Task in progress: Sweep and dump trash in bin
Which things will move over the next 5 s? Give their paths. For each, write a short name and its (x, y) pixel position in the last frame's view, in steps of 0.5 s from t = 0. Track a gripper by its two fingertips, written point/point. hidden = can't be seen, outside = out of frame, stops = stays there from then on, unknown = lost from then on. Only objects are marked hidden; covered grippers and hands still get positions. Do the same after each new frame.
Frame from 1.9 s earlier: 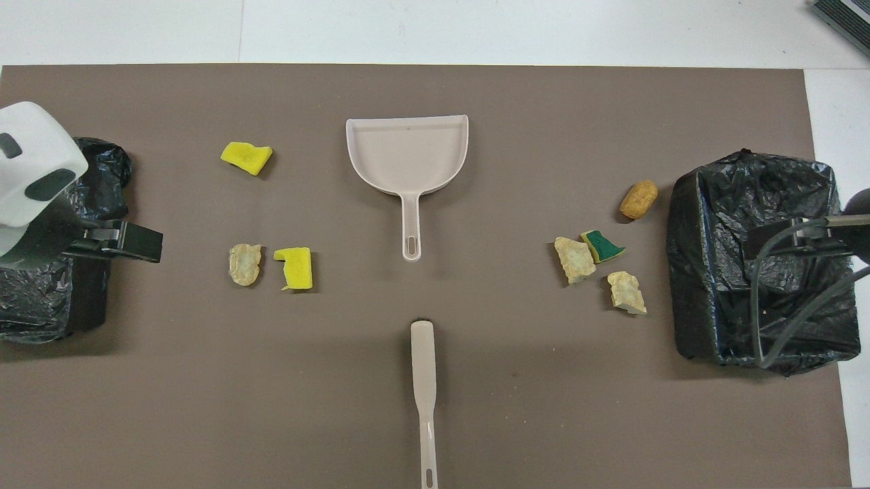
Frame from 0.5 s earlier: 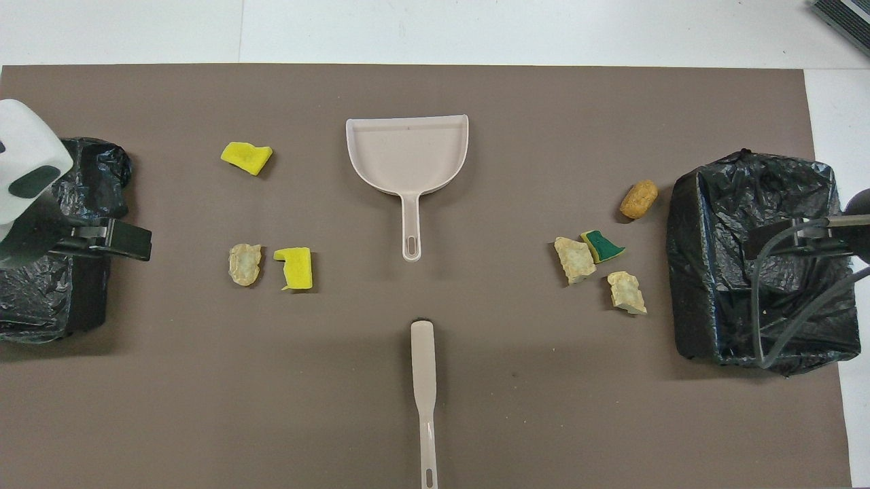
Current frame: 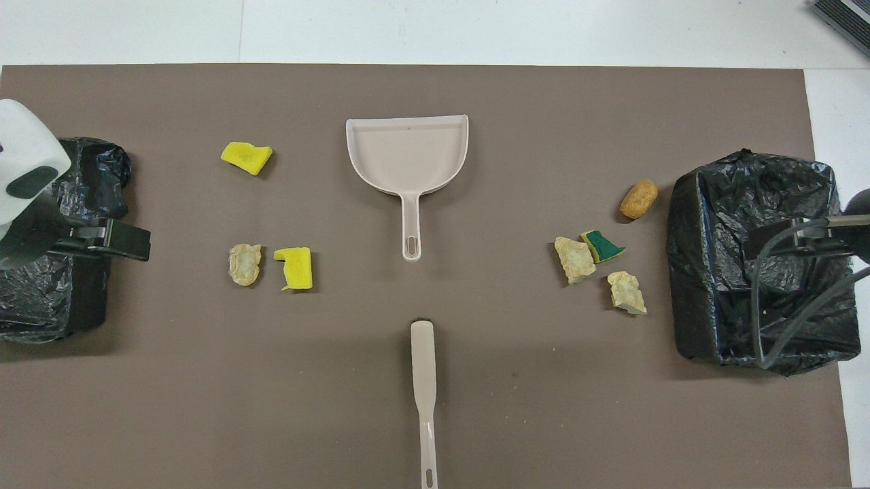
beige dustpan: (408, 163) (408, 163) (408, 163) (408, 163) (408, 163) (408, 163) (408, 163) (408, 163) (409, 162) (425, 162) (447, 163)
beige hand brush: (424, 399) (424, 399) (424, 399) (424, 399) (424, 399) (424, 399) (424, 399) (424, 399) (424, 399) (422, 403) (404, 398)
robot's left gripper: (140, 250)/(59, 247) (150, 253)/(70, 249) (209, 265)/(136, 257) (304, 307)/(238, 299) (386, 365)/(325, 359) (435, 413)/(379, 412) (460, 451)/(405, 450) (455, 445)/(403, 445) (441, 444)/(418, 444) (433, 446)/(418, 446) (416, 450)/(401, 451)
robot's right gripper: (828, 247)/(750, 248) (810, 246)/(735, 248) (739, 210)/(673, 216) (657, 191)/(598, 196) (562, 193)/(506, 196) (504, 199)/(453, 195) (448, 212)/(399, 207) (425, 222)/(391, 223) (430, 217)/(399, 218) (442, 219)/(425, 220) (472, 217)/(455, 222)

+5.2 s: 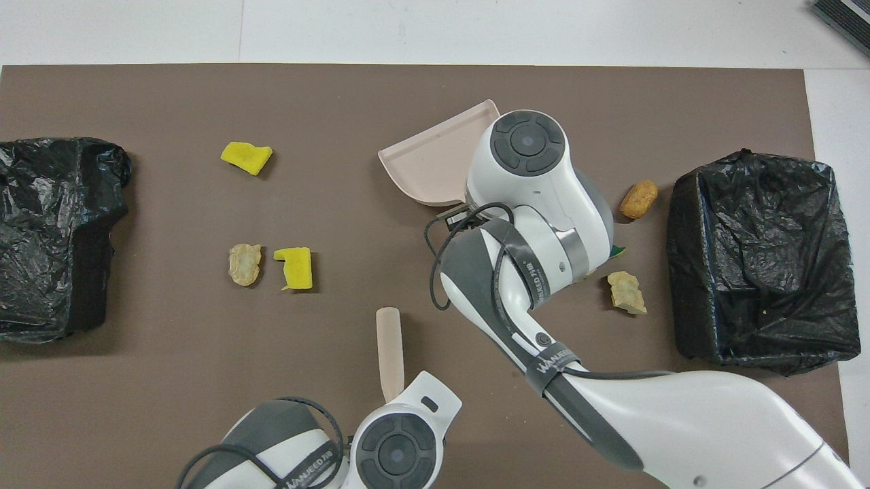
beige dustpan: (454, 164) (457, 202) (446, 240) (424, 257) (421, 264) (420, 280) (415, 290) (406, 293) stops
beige hand brush: (394, 394) (315, 344) (270, 314) (201, 300) (179, 297) (216, 314) (292, 326) (363, 331) (320, 287) (245, 232) (171, 179)
notched yellow sponge piece: (295, 268) (295, 268) (295, 268) (295, 268) (295, 268) (302, 270) (348, 285) (424, 314) stops
pale bread piece with striped crust: (245, 264) (245, 264) (245, 264) (245, 264) (245, 264) (258, 265) (323, 277) (399, 296) (398, 299) stops
robot's left gripper: (405, 435)/(389, 437) (331, 387)/(314, 389) (284, 357)/(266, 360) (211, 340)/(193, 345) (186, 339)/(169, 343) (217, 349)/(202, 351) (297, 362)/(282, 362) (367, 375)/(352, 372) (320, 329)/(305, 328) (241, 273)/(226, 271) (151, 220)/(136, 215)
robot's right gripper: (489, 215)/(473, 222) (518, 232)/(504, 244) (511, 255)/(502, 271) (496, 265)/(491, 282) (494, 264)/(490, 281) (490, 275)/(489, 292) (488, 274)/(489, 292) (477, 275)/(478, 292) (477, 275)/(478, 293) (482, 283)/(483, 300) (485, 288)/(484, 305)

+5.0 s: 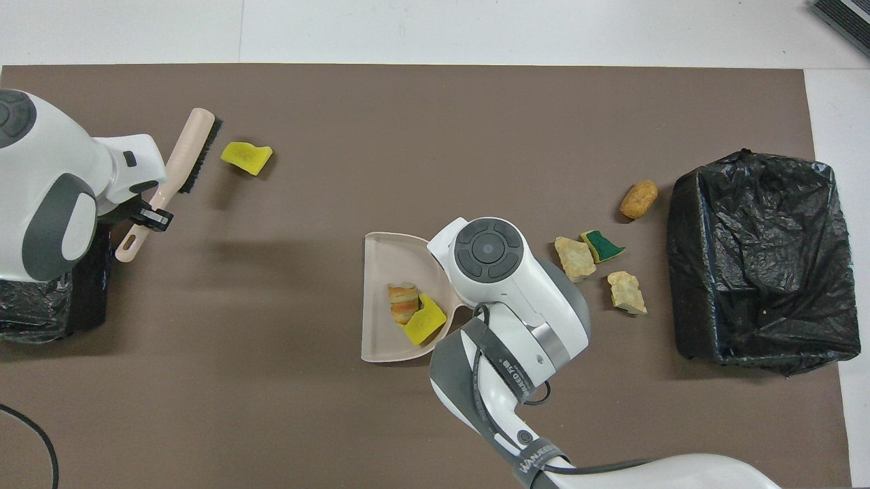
beige dustpan: (411, 297) (411, 297) (408, 297) (402, 299) (401, 299) (401, 299) (409, 295) (423, 288) (454, 273) (518, 255) (623, 247)
beige hand brush: (171, 179) (175, 160) (199, 184) (256, 232) (323, 286) (340, 301) (321, 302) (307, 326) (312, 371) (350, 413) (384, 426)
yellow sponge wedge: (246, 158) (246, 158) (259, 166) (316, 208) (374, 259) (400, 275) (400, 254) (404, 245) (427, 231) (485, 215) (583, 208)
notched yellow sponge piece: (424, 319) (424, 319) (420, 319) (414, 322) (411, 324) (412, 327) (420, 322) (436, 315) (469, 302) (535, 285) (639, 276)
pale bread piece with striped crust: (402, 303) (402, 303) (400, 303) (395, 302) (394, 304) (394, 312) (401, 306) (415, 300) (443, 287) (504, 271) (606, 264)
robot's left gripper: (153, 222)/(138, 217) (152, 199)/(139, 192) (177, 220)/(165, 212) (222, 261)/(214, 251) (282, 322)/(275, 310) (310, 341)/(301, 330) (283, 317)/(270, 309) (294, 346)/(278, 342) (307, 422)/(291, 422) (363, 463)/(347, 464) (395, 477)/(380, 478)
robot's right gripper: (485, 288)/(484, 305) (484, 289)/(484, 306) (483, 291)/(481, 308) (476, 297)/(473, 314) (475, 299)/(472, 316) (475, 299)/(472, 316) (476, 298)/(473, 315) (495, 287)/(492, 305) (535, 264)/(536, 282) (598, 233)/(601, 252) (701, 218)/(707, 238)

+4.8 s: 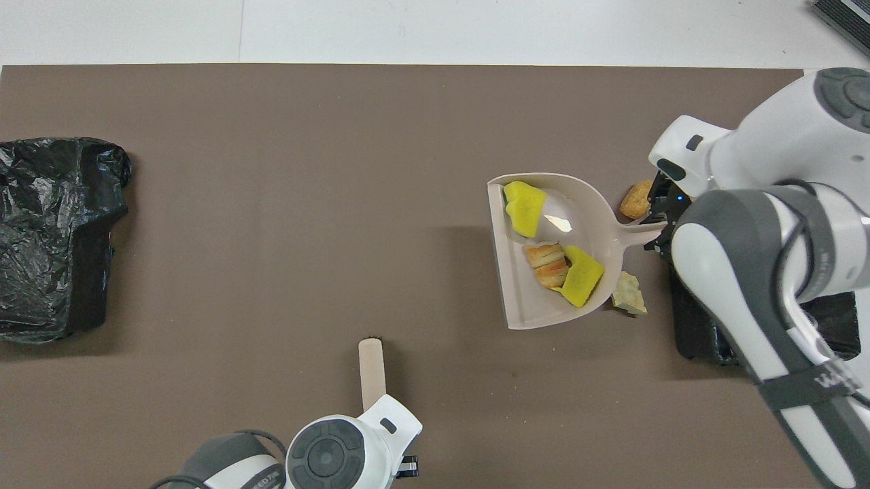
beige dustpan: (563, 247) (689, 247) (770, 257) (834, 236) (838, 239) (842, 239) (848, 227) (851, 219) (850, 226) (845, 238) (830, 244)
beige hand brush: (377, 422) (393, 431) (397, 433) stops
yellow sponge wedge: (523, 208) (650, 209) (727, 220) (802, 200) (811, 205) (819, 207) (826, 196) (826, 188) (803, 210) (785, 223) (779, 224)
notched yellow sponge piece: (579, 277) (705, 276) (784, 285) (845, 271) (833, 279) (817, 280) (800, 268) (781, 262) stops
pale bread piece with striped crust: (546, 264) (671, 265) (747, 273) (811, 253) (804, 258) (775, 262) (733, 261) stops
robot's left gripper: (388, 470)/(373, 472) (401, 481)/(386, 483) (410, 483)/(393, 486) (431, 464)/(383, 474) (401, 388)/(341, 404) (321, 341)/(254, 348) (221, 280)/(149, 279) (184, 255)/(109, 257) (168, 239)/(93, 240) (159, 219)/(82, 220) (160, 220)/(83, 221)
robot's right gripper: (647, 224)/(651, 243) (768, 218)/(774, 238) (868, 227)/outside outside outside outside outside outside outside outside outside

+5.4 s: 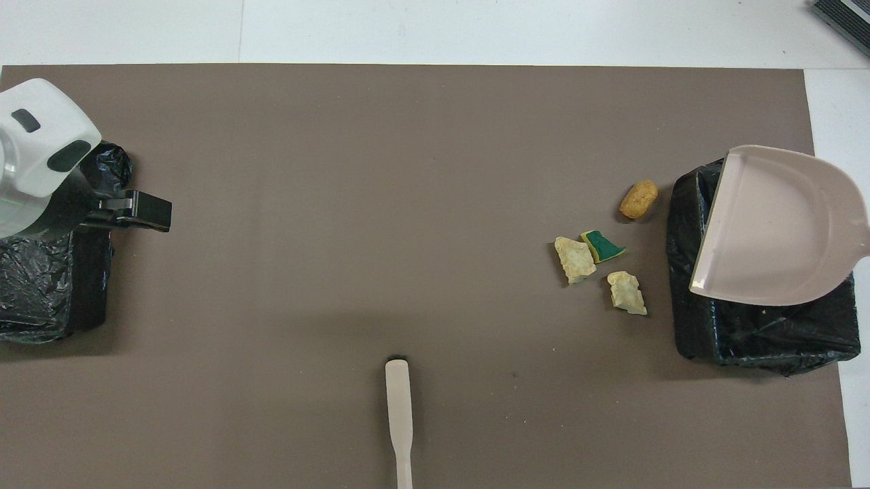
beige dustpan: (791, 231) (717, 207) (608, 189) (488, 184) (425, 185) (404, 192) stops
robot's left gripper: (160, 221)/(83, 222) (160, 222)/(83, 223) (160, 222)/(83, 223) (159, 222)/(82, 223) (159, 222)/(82, 223) (154, 222)/(77, 223) (154, 222)/(77, 223) (154, 222)/(77, 223) (143, 218)/(63, 220) (155, 220)/(76, 220) (247, 219)/(180, 215)
robot's right gripper: outside (797, 262)/(780, 276) (660, 262)/(640, 269) (515, 261)/(495, 263) (435, 251)/(417, 252) (416, 256)/(398, 256) (431, 250)/(399, 249) (463, 292)/(406, 293) (456, 376)/(397, 382) (441, 433)/(383, 437) (439, 475)/(385, 480)

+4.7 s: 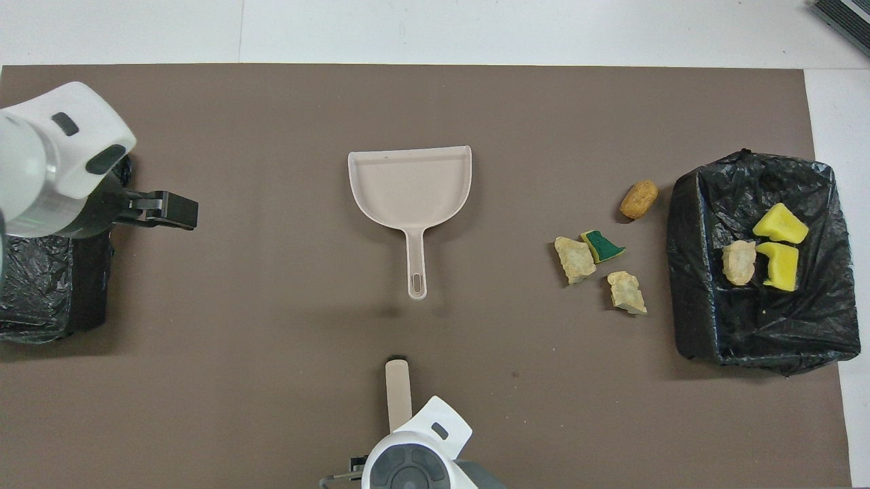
beige dustpan: (411, 194) (411, 194) (411, 194) (411, 194) (411, 194) (416, 197) (420, 187) (404, 180) (379, 197) (364, 240) (357, 254)
beige hand brush: (400, 435) (400, 435) (400, 435) (404, 435) (432, 412) (487, 375) (578, 312) (648, 253) (664, 226) (620, 244) (574, 255)
pale bread piece: (574, 259) (574, 259) (574, 259) (574, 259) (574, 259) (574, 259) (574, 259) (574, 259) (574, 259) (563, 265) (517, 288)
green and yellow sponge piece: (602, 246) (602, 246) (602, 246) (602, 246) (602, 246) (602, 246) (602, 246) (602, 246) (602, 246) (591, 249) (545, 264)
robot's left gripper: (184, 219)/(109, 217) (293, 220)/(230, 216) (375, 231)/(319, 229) (412, 232)/(360, 233) (442, 250)/(392, 254) (429, 257)/(412, 258) (422, 259)/(406, 257) (373, 244)/(357, 235) (303, 241)/(293, 225) (275, 265)/(271, 248) (277, 273)/(276, 256)
robot's right gripper: (433, 453)/(377, 458) (443, 479)/(391, 483) (433, 485)/outside (419, 486)/(405, 488) (428, 469)/(413, 470) (490, 422)/(474, 420) (570, 359)/(554, 358) (675, 287)/(659, 289) (688, 255)/(672, 257) (636, 277)/(622, 281) (599, 287)/(585, 292)

